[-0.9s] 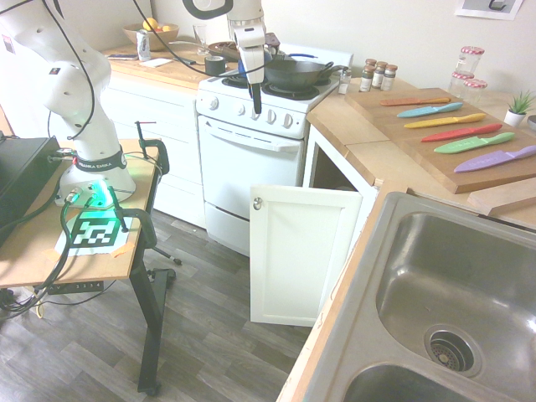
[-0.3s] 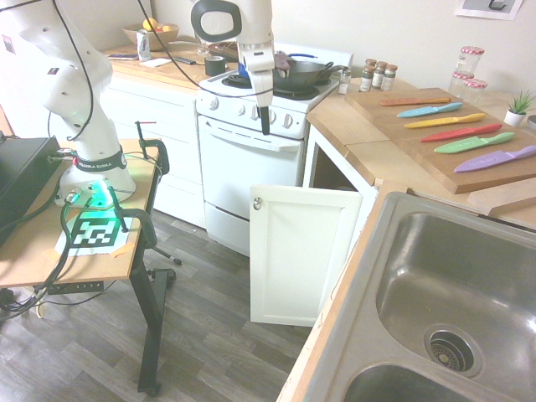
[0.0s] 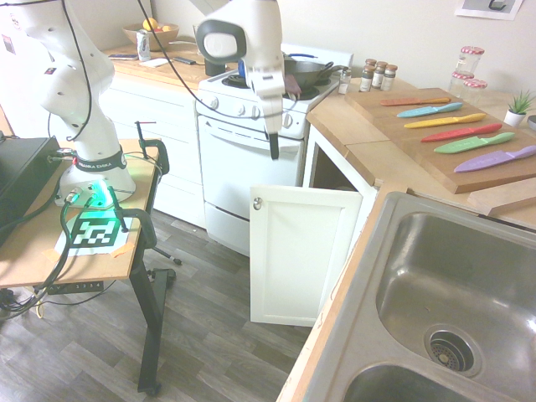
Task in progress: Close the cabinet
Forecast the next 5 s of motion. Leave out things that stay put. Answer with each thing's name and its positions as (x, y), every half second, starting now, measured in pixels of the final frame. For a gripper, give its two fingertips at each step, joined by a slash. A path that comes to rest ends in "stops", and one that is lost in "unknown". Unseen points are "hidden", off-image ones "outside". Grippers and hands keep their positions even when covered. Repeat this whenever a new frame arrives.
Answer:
white cabinet door: (298, 254) (298, 254) (298, 254) (298, 254) (298, 254) (298, 254) (298, 254) (298, 254) (301, 247) (307, 241) (312, 236)
gripper: (273, 150)/(269, 135) (293, 193)/(288, 173) (298, 214)/(293, 194) (307, 219)/(297, 201) (305, 216)/(294, 202) (301, 211)/(295, 203) (299, 204)/(298, 203) (293, 203)/(293, 203) (291, 194)/(291, 194) (294, 176)/(294, 176) (297, 154)/(297, 154)

